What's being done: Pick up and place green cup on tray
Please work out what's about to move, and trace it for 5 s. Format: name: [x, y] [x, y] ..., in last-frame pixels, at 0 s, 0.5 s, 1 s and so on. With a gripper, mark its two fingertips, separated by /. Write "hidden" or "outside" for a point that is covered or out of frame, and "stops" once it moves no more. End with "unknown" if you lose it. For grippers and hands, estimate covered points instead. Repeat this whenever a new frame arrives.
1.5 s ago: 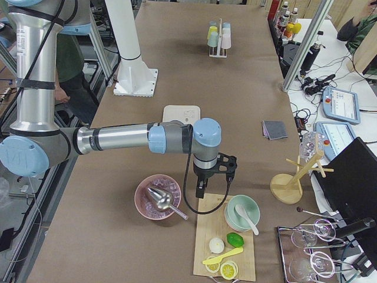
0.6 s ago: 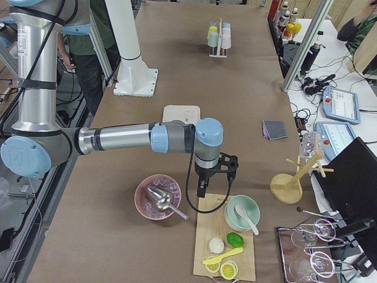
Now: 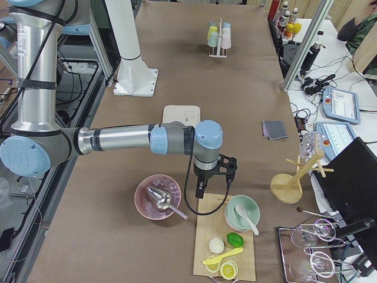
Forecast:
robot's left gripper: [215, 0]/[216, 6] [215, 3]/[215, 9] [215, 4]/[214, 11] [218, 9]/[213, 16] [217, 21]/[206, 28] [211, 29]/[199, 33] [211, 35]/[199, 35] [210, 41]/[199, 39] [214, 43]/[203, 40] [215, 45]/[205, 42] [216, 44]/[207, 41]
robot's right gripper: [205, 175]/[201, 195] [206, 174]/[201, 194] [200, 155]/[192, 174] [198, 136]/[193, 153] [193, 136]/[191, 151] [181, 135]/[179, 150] [171, 136]/[168, 151] [175, 141]/[173, 156] [181, 140]/[180, 154] [182, 142]/[181, 151] [181, 143]/[181, 149]

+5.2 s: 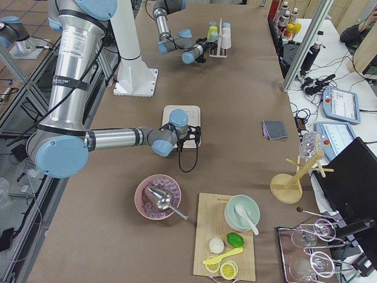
cream rectangular tray: [181, 126] [181, 126] [185, 125] [192, 119] [203, 106] [216, 103] [230, 99] [233, 94] [230, 89] [231, 85] [234, 82]
pale green cup: [213, 40] [213, 40] [213, 40] [213, 40] [214, 39] [215, 39] [215, 39] [215, 38] [215, 36] [213, 32] [211, 27]
robot's left gripper: [215, 42]/[206, 39] [216, 42]/[206, 39] [217, 42]/[207, 38] [217, 41]/[207, 38] [217, 40]/[208, 37] [220, 39]/[210, 36] [220, 37]/[211, 35] [220, 36]/[212, 34] [220, 35]/[212, 33] [219, 28]/[212, 26] [215, 23]/[207, 22]
robot's right gripper: [181, 144]/[181, 150] [181, 146]/[181, 150] [182, 148]/[182, 149] [190, 141]/[190, 141] [202, 130]/[202, 131] [223, 128]/[223, 129] [235, 118]/[234, 118] [233, 110]/[233, 111] [230, 104]/[230, 104] [235, 101]/[235, 101] [237, 97]/[237, 97]

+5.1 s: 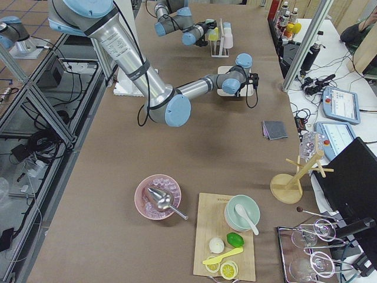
pale green cup: [210, 25] [207, 39] [206, 51] [211, 58] [213, 62] hidden hidden [239, 73] stops
robot's left gripper: [214, 23]/[206, 23] [210, 31]/[203, 35] [204, 47]/[199, 54] [206, 59]/[203, 67] [216, 68]/[213, 76] [223, 74]/[222, 81] [231, 74]/[230, 79] [236, 75]/[235, 81] [239, 77]/[239, 83] stops
robot's right gripper: [236, 96]/[236, 97] [233, 98]/[232, 98] [232, 97]/[231, 101] [234, 92]/[233, 104] [234, 91]/[233, 105] [231, 96]/[234, 108] [224, 102]/[229, 114] [217, 123]/[223, 138] [207, 152]/[212, 171] [218, 167]/[223, 187] [216, 172]/[220, 192]

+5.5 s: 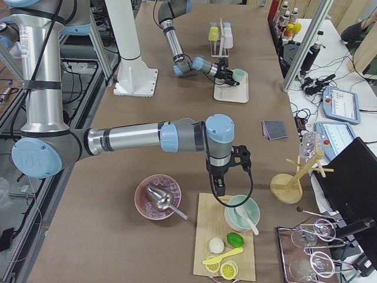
robot's left gripper: [238, 80]/[238, 85] [237, 79]/[237, 86] [236, 78]/[237, 86] [236, 75]/[235, 83] [234, 74]/[232, 82] [232, 70]/[229, 78] [232, 63]/[227, 70] [234, 53]/[228, 60] [238, 44]/[233, 51] [240, 26]/[237, 31] [230, 7]/[229, 12]

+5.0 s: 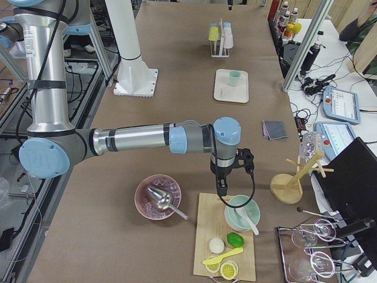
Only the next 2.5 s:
robot's left gripper: [231, 8]/[229, 13] outside/[217, 2] outside/[214, 1] outside/[212, 0] stops

